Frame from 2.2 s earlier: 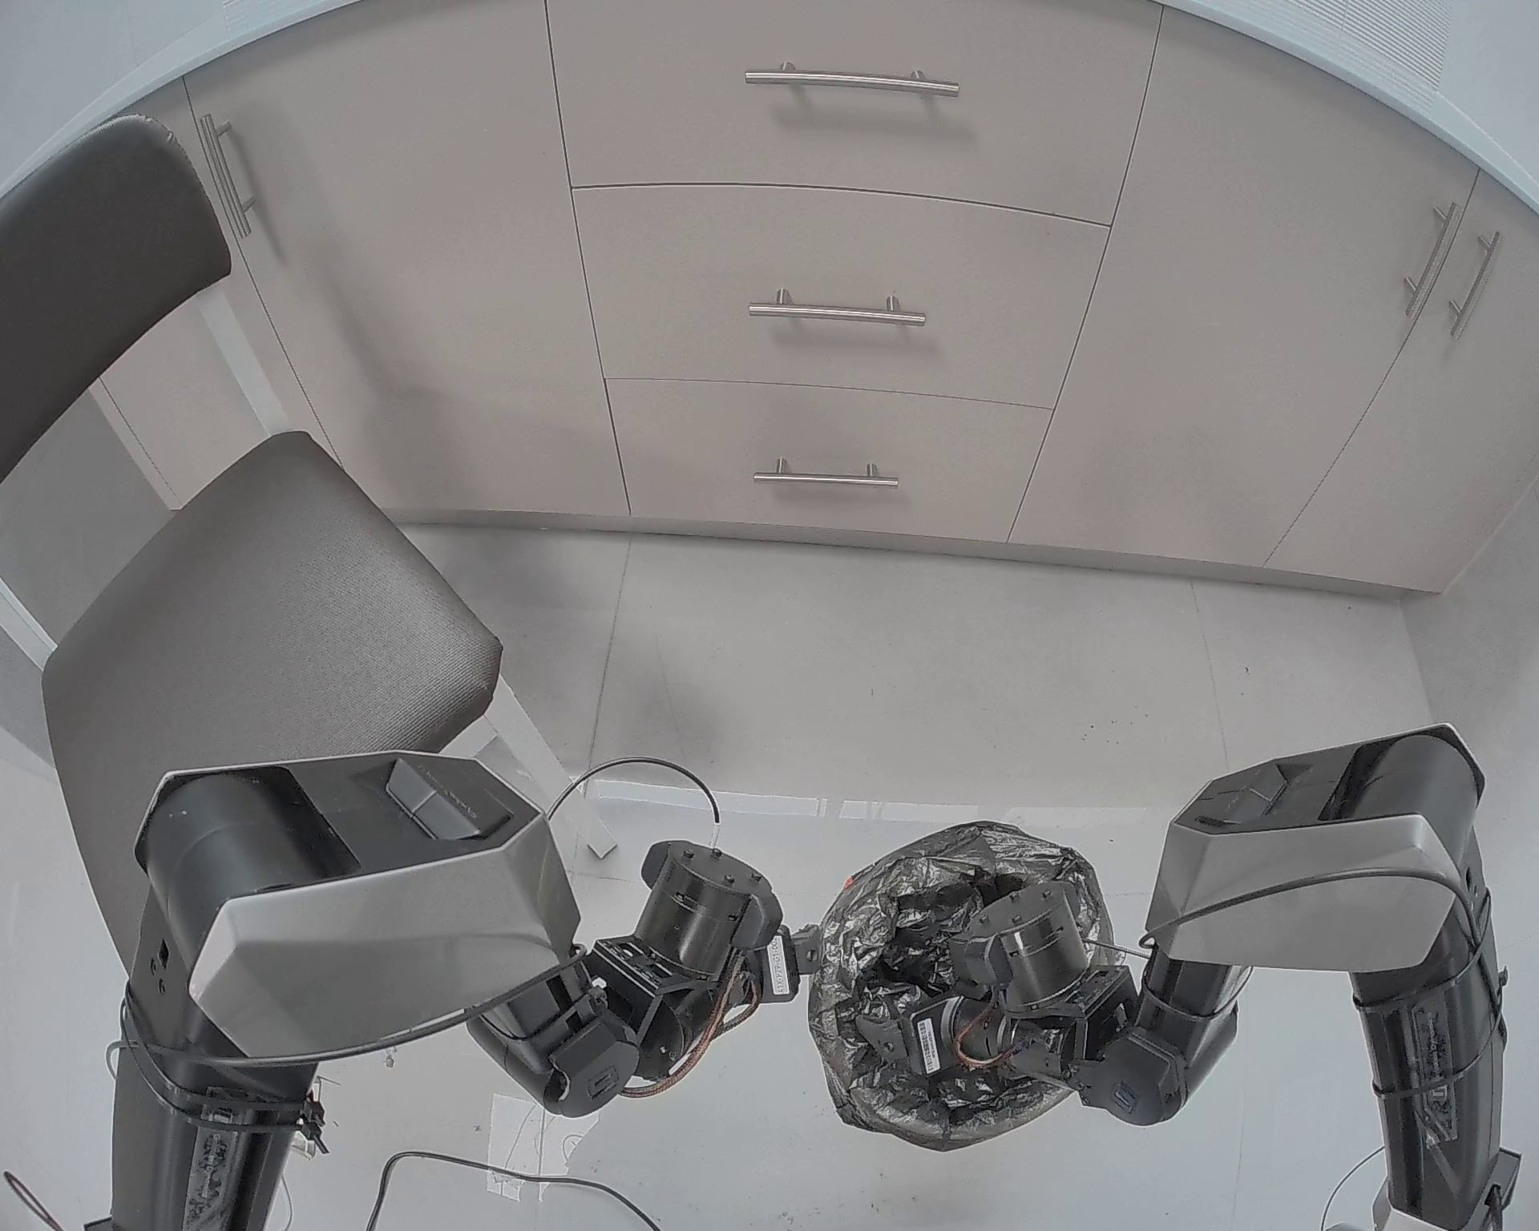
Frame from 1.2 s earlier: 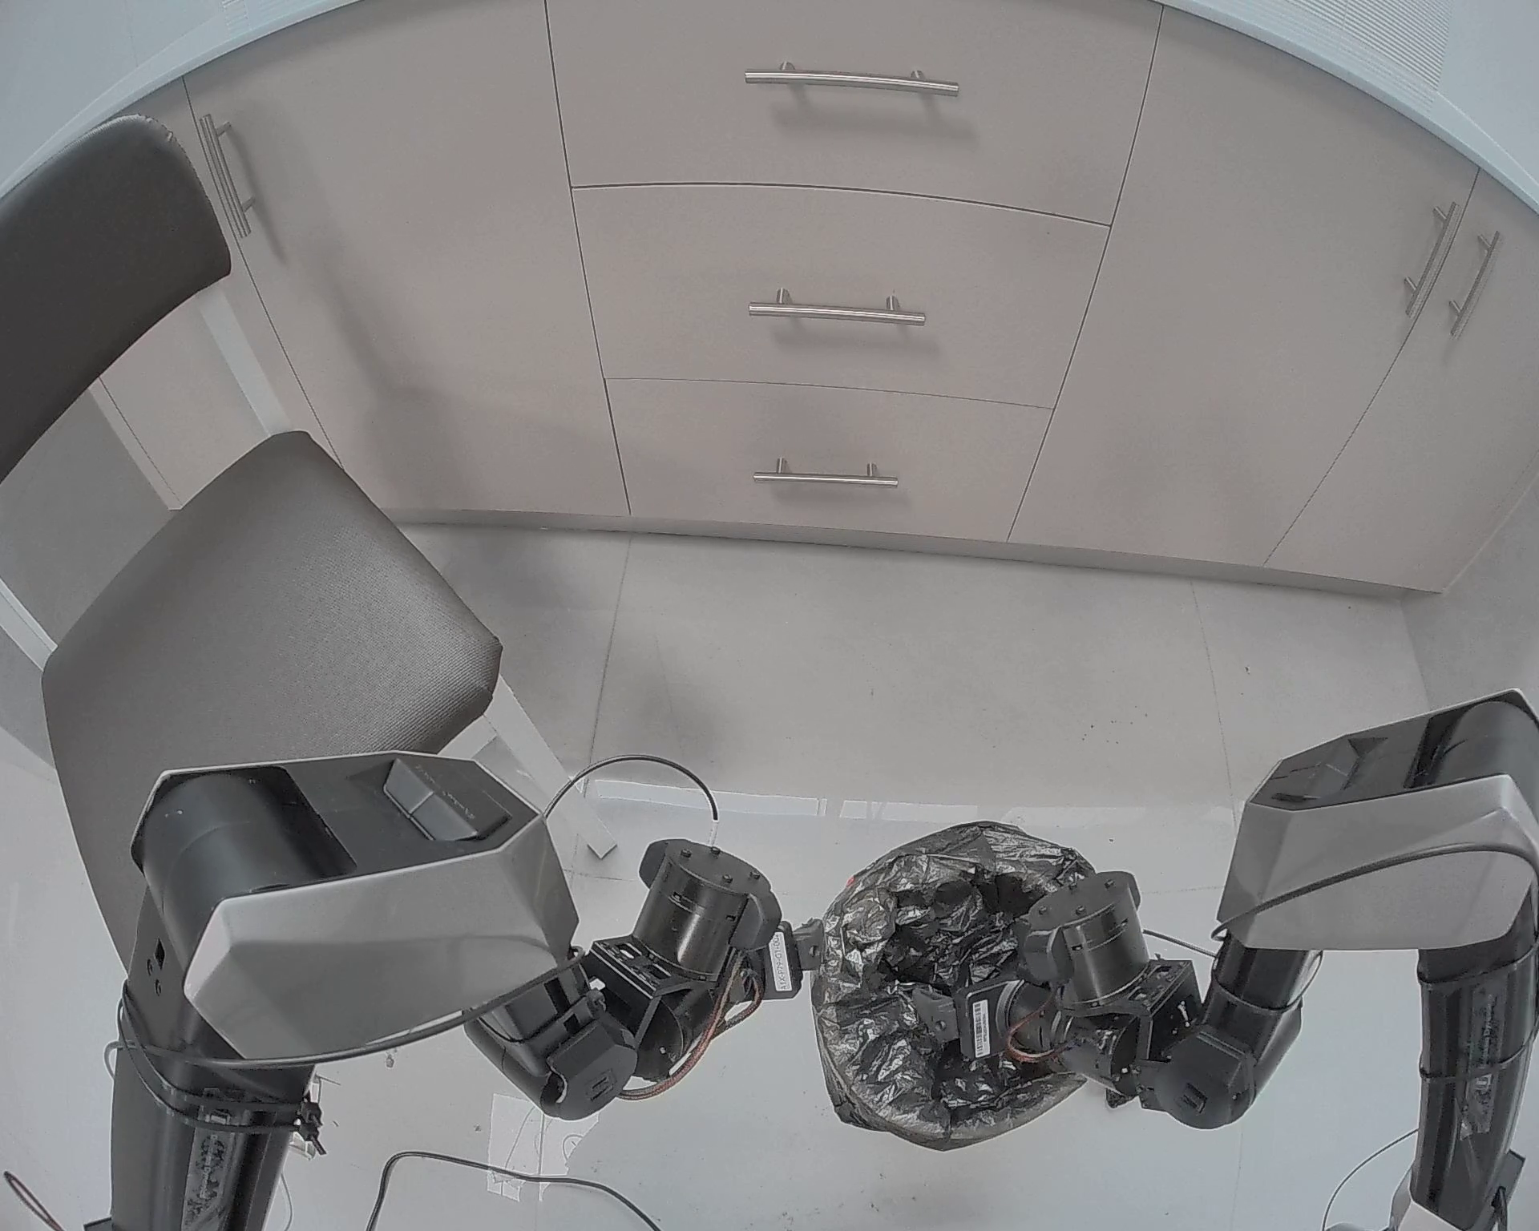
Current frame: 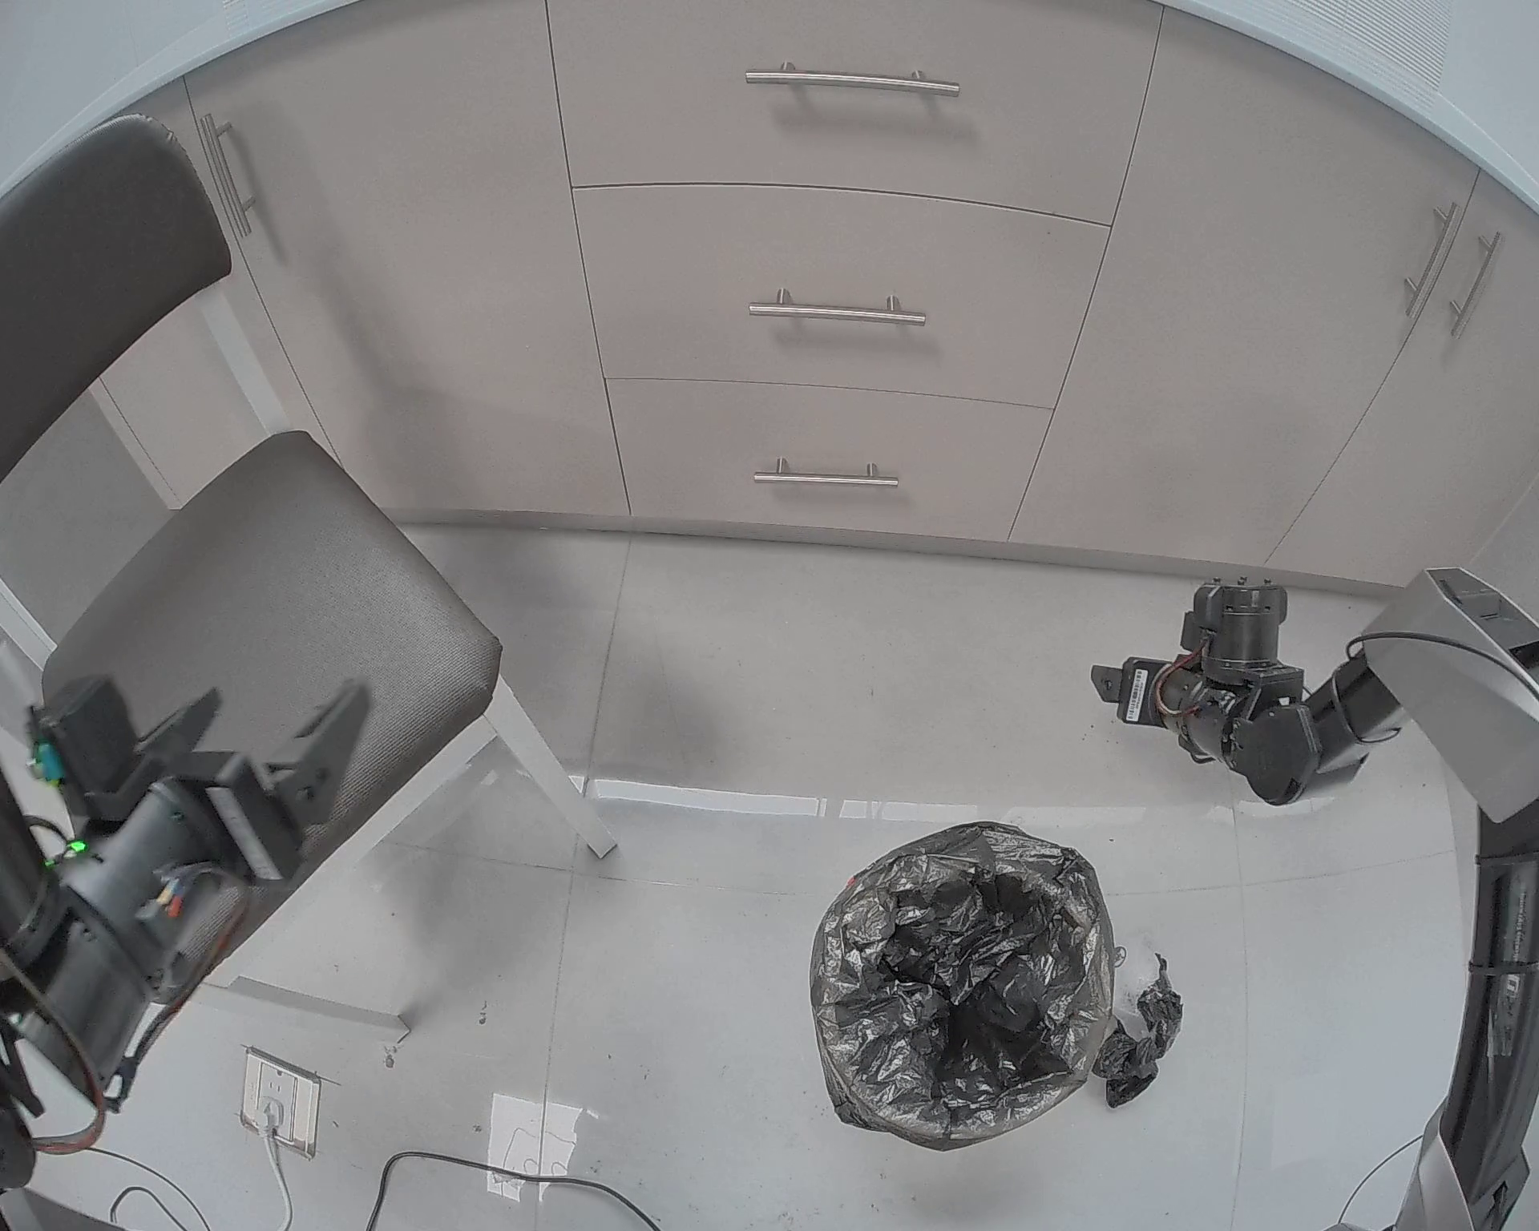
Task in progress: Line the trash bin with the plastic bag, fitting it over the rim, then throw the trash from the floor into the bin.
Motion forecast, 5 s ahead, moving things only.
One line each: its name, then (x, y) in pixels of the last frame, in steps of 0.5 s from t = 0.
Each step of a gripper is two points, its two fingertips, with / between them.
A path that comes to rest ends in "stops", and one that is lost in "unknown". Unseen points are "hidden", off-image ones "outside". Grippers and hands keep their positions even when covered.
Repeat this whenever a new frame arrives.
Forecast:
crumpled black plastic scrap: (1140, 1039) (1140, 1039) (1140, 1039) (1140, 1039) (1134, 1042) (1124, 1048) (1115, 1053) (1111, 1055) (1115, 1064) (1138, 1105) (1167, 1091)
crumpled white wrapper: (1133, 986) (1133, 986) (1133, 986) (1133, 986) (1131, 987) (1129, 990) (1126, 992) (1125, 993) (1129, 1002) (1146, 1045) (1169, 1027)
robot's left gripper: (221, 705)/(361, 696) outside/(34, 831) outside outside/(32, 971) (21, 1022)/(112, 1030) (58, 1031)/(160, 1066) (44, 1030)/(142, 1055) (47, 1031)/(147, 1061) (67, 1032)/(173, 1083) stops
robot's right gripper: (1101, 667)/(1190, 678) (1112, 704)/(1190, 714) (1101, 790)/(1175, 785) (1085, 848)/(1156, 832) (1079, 946)/(1147, 920) (1080, 1005)/(1148, 975) (1118, 992)/(1123, 989) (1118, 992)/(1123, 989) (1123, 993)/(1129, 991) (1145, 1049)/(1151, 1047) (1180, 1101)/(1185, 1099)

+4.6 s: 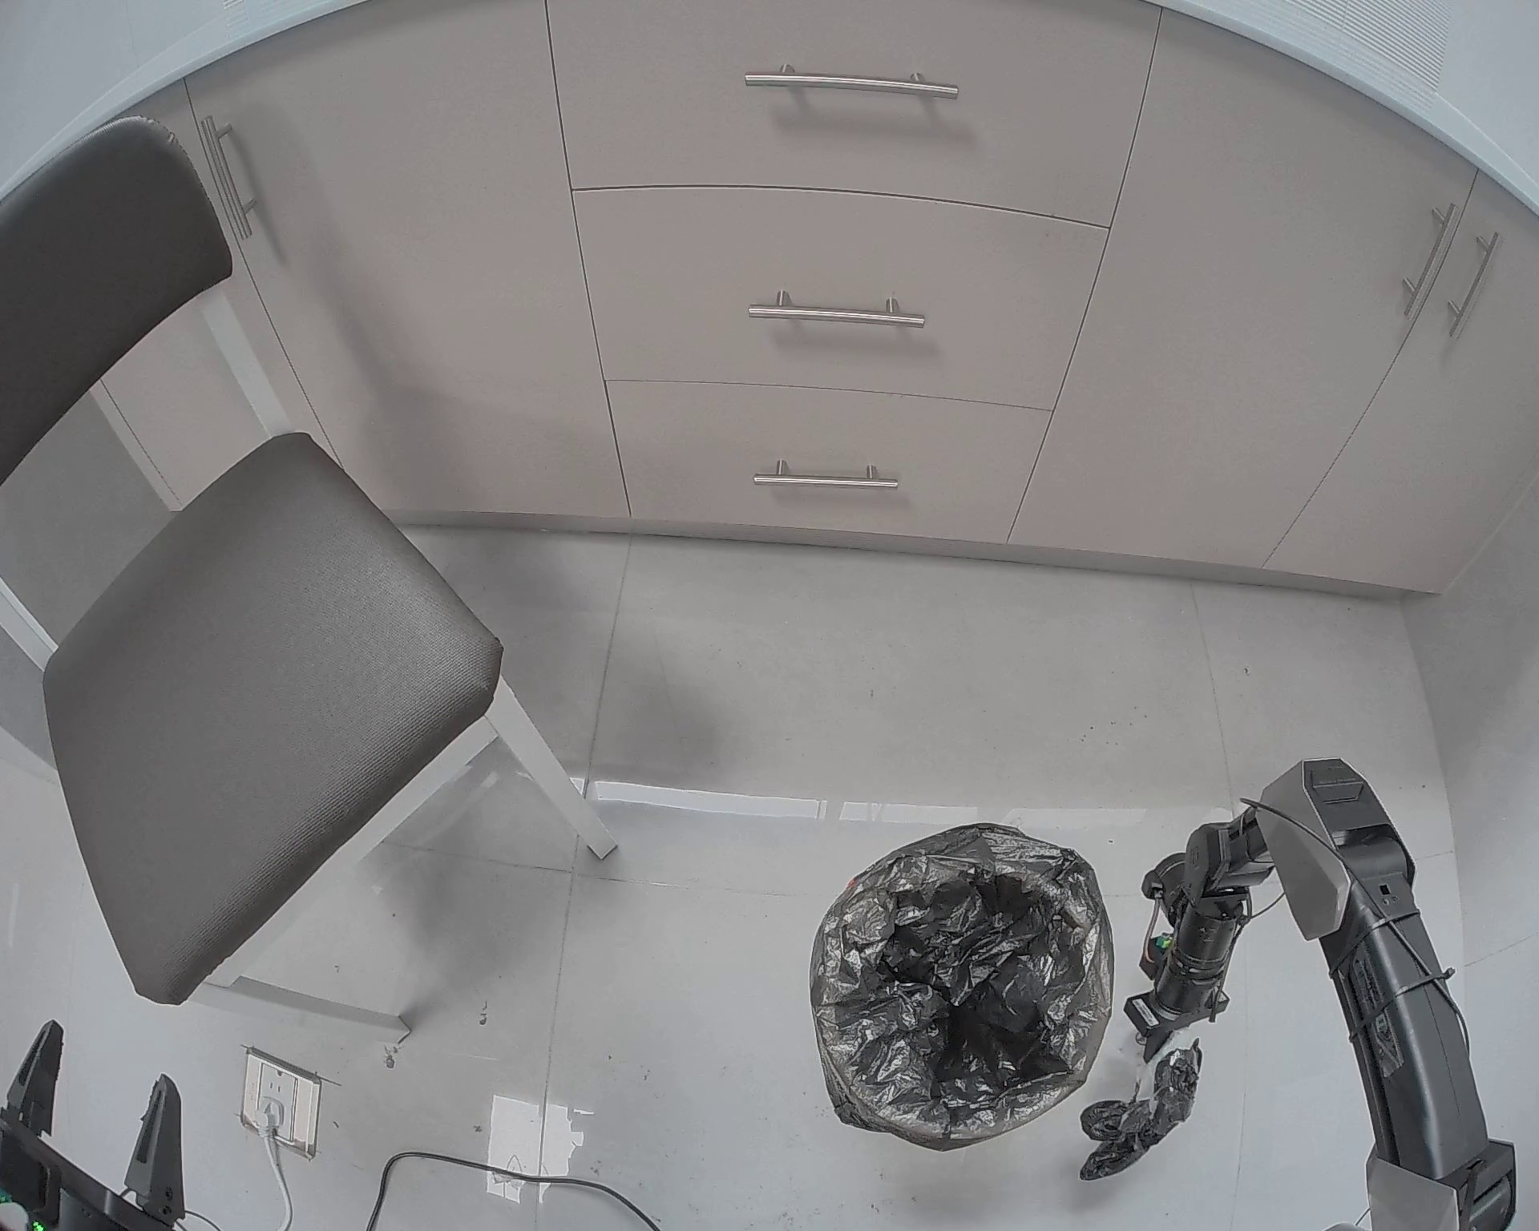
crumpled black plastic scrap: (1142, 1113) (1173, 1085) (1203, 1057) (1234, 1029) (1118, 1007) (1002, 985) (980, 994) (981, 1010) (981, 1012) (981, 1031) (976, 1034)
crumpled white wrapper: (1149, 1053) (1173, 1021) (1197, 989) (1222, 957) (1110, 937) (999, 918) (973, 939) (969, 971) (952, 971) (967, 995) (967, 1007)
robot's right gripper: (1152, 1057)/(1158, 1055) (1181, 1094)/(1187, 1092) (1199, 1041)/(1205, 1039) (1228, 971)/(1234, 968) (1127, 887)/(1134, 883) (982, 861)/(989, 855) (957, 917)/(965, 909) (921, 965)/(1004, 880) (933, 927)/(971, 892) (954, 972)/(957, 968) (955, 999)/(958, 996)

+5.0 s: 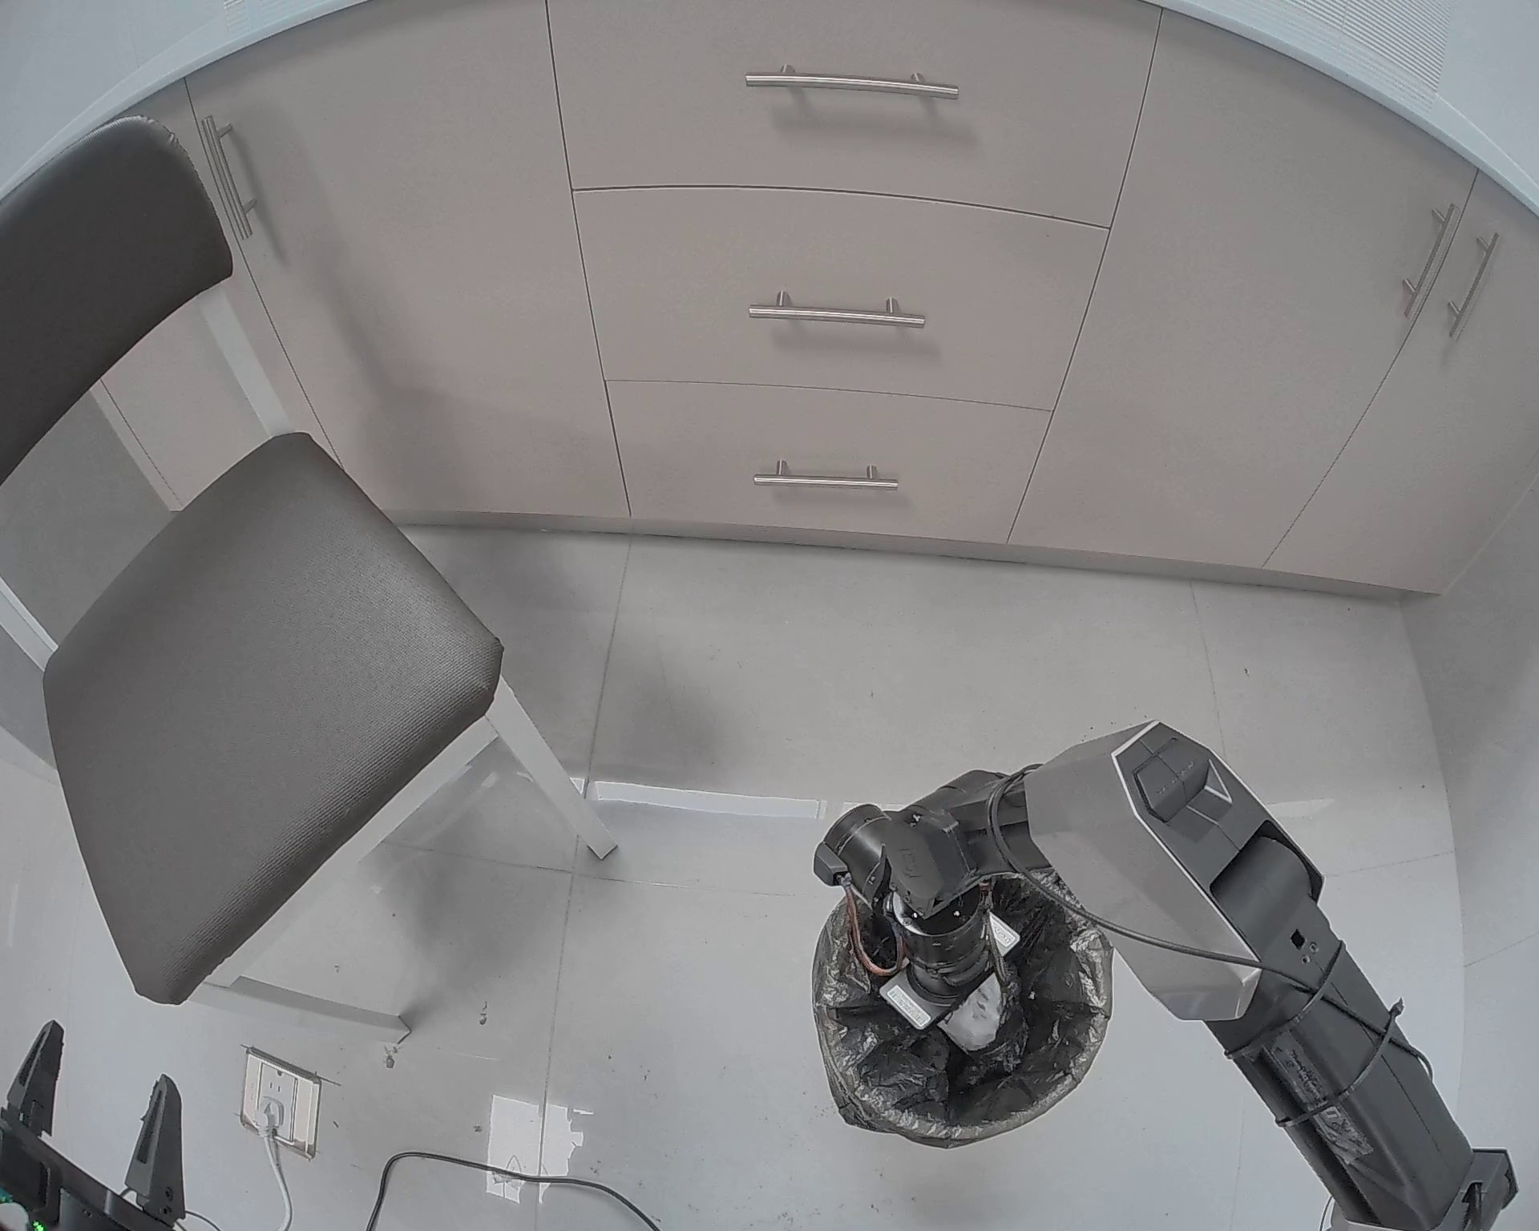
robot's right gripper: (955, 999)/(958, 996) (950, 997)/(954, 994) (974, 959)/(977, 956) (1005, 820)/(1009, 817) (1163, 654)/(1168, 650) (1514, 539)/(1517, 535) outside outside outside outside outside

